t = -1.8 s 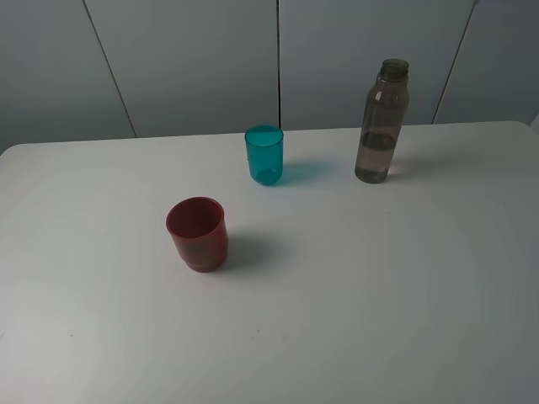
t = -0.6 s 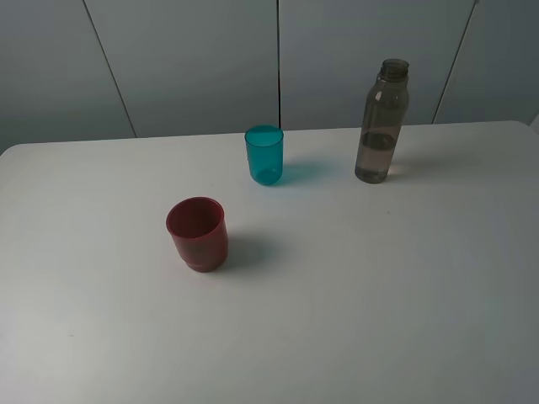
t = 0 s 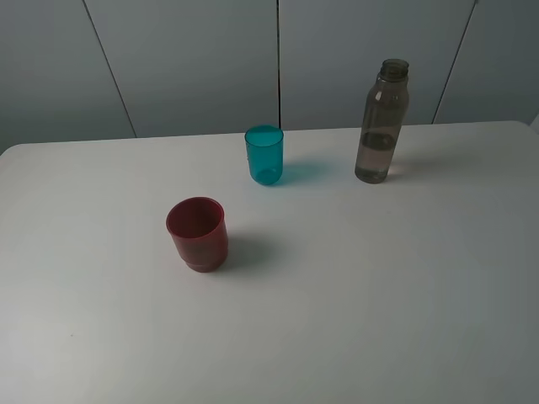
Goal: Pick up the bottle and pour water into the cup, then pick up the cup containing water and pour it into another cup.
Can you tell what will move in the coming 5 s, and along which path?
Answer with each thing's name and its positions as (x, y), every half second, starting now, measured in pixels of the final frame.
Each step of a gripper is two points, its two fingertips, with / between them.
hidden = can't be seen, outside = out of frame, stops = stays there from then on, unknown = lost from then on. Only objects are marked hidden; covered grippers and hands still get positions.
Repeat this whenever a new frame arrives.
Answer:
black robot gripper: outside outside outside outside (404, 96)/(412, 89) (388, 124)/(404, 114) (372, 152)/(396, 139) (357, 160)/(387, 146) (349, 153)/(383, 140) (348, 149)/(383, 137) (347, 146)/(383, 134)

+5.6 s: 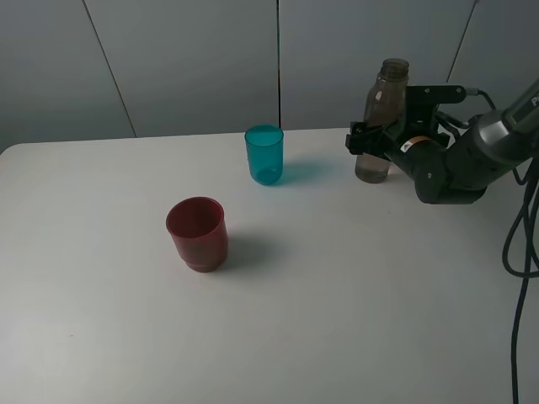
smoky transparent bottle: (382, 123) (379, 120) (376, 118) (375, 105) (334, 65) (322, 60) (306, 77) (308, 84) (318, 88) (327, 88) (334, 88)
black robot gripper: (347, 141)/(383, 130) (344, 141)/(379, 129) (341, 140)/(374, 128) (339, 130)/(371, 117) (299, 99)/(329, 82) (286, 100)/(318, 77) (275, 119)/(307, 93) (287, 130)/(309, 98) (305, 137)/(320, 97) (320, 139)/(328, 92) (331, 141)/(335, 89)

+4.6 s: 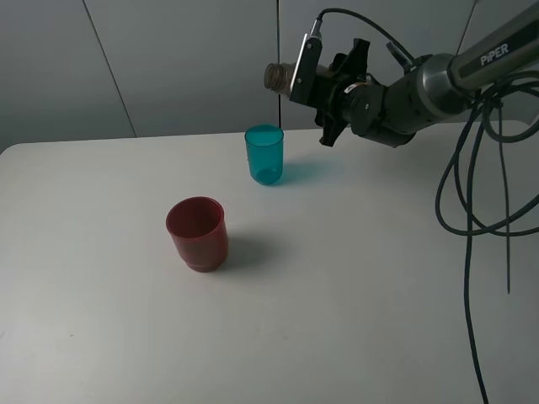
smoky transparent bottle: (329, 88) (336, 88) (336, 88) (338, 86) (336, 86) (333, 84) (330, 81) (327, 77) (326, 75) (330, 70) (331, 68)
black robot gripper: (323, 140)/(330, 91) (333, 141)/(337, 88) (341, 141)/(339, 82) (345, 140)/(339, 80) (344, 140)/(337, 80) (343, 138)/(334, 78) (341, 134)/(331, 75) (340, 131)/(327, 71) (341, 129)/(326, 69) (345, 124)/(328, 64) (346, 123)/(328, 63)

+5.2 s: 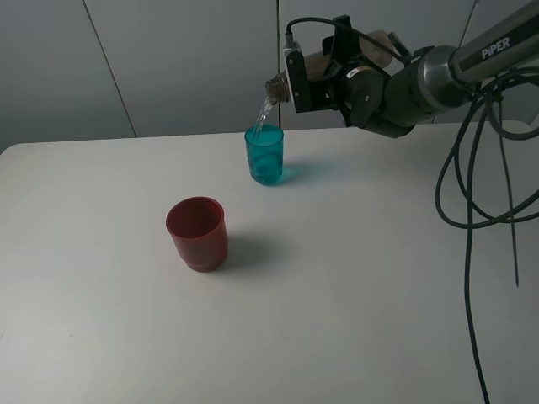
smoky transparent bottle: (332, 67) (333, 64) (332, 62) (327, 61) (324, 59) (323, 59) (322, 59) (321, 61) (325, 65) (364, 88) (396, 111)
black robot gripper: (346, 123)/(328, 62) (348, 121)/(329, 60) (349, 118)/(329, 58) (347, 115)/(323, 57) (347, 113)/(319, 56) (348, 112)/(318, 56) (347, 113)/(317, 56) (343, 116)/(317, 57) (319, 119)/(324, 70) (332, 126)/(359, 101) (356, 136)/(389, 123)

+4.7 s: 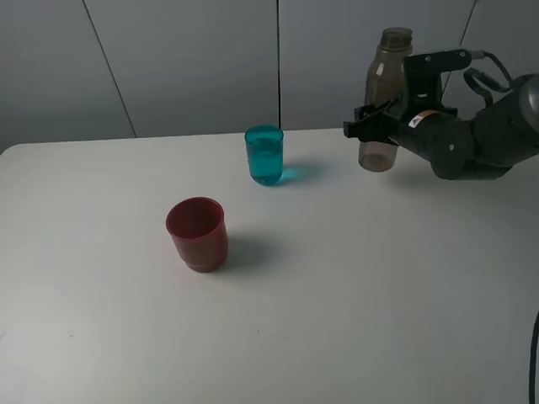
smoky transparent bottle: (386, 101) (402, 116) (418, 116) (426, 119) (419, 125) (423, 126) stops
black robot gripper: (344, 130)/(378, 115) (363, 140)/(396, 127) (377, 139)/(410, 127) (384, 140)/(418, 129) (381, 143)/(418, 132) (395, 156)/(432, 144) (405, 171)/(444, 159) (400, 194)/(446, 181) (351, 176)/(409, 155) (306, 165)/(366, 140) (275, 169)/(324, 151)

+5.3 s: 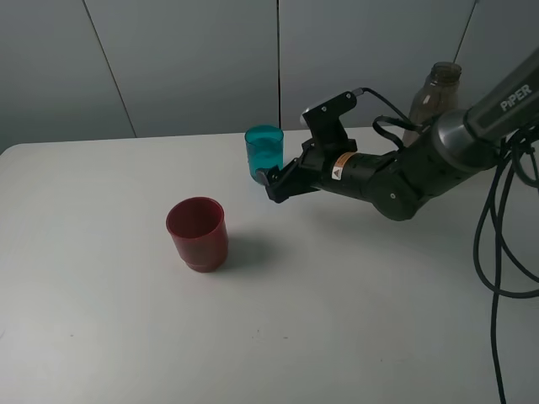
teal translucent cup: (264, 155) (264, 155) (264, 155) (264, 155) (264, 155) (264, 155) (264, 155) (264, 154) (264, 152) (261, 148) (256, 144)
black robot gripper: (257, 174)/(297, 161) (249, 175)/(288, 161) (249, 176)/(286, 161) (242, 169)/(279, 154) (237, 167)/(274, 151) (236, 165)/(273, 150) (234, 163)/(272, 148) (236, 162)/(270, 147) (239, 162)/(269, 147) (235, 161)/(265, 144) (230, 158)/(260, 141)

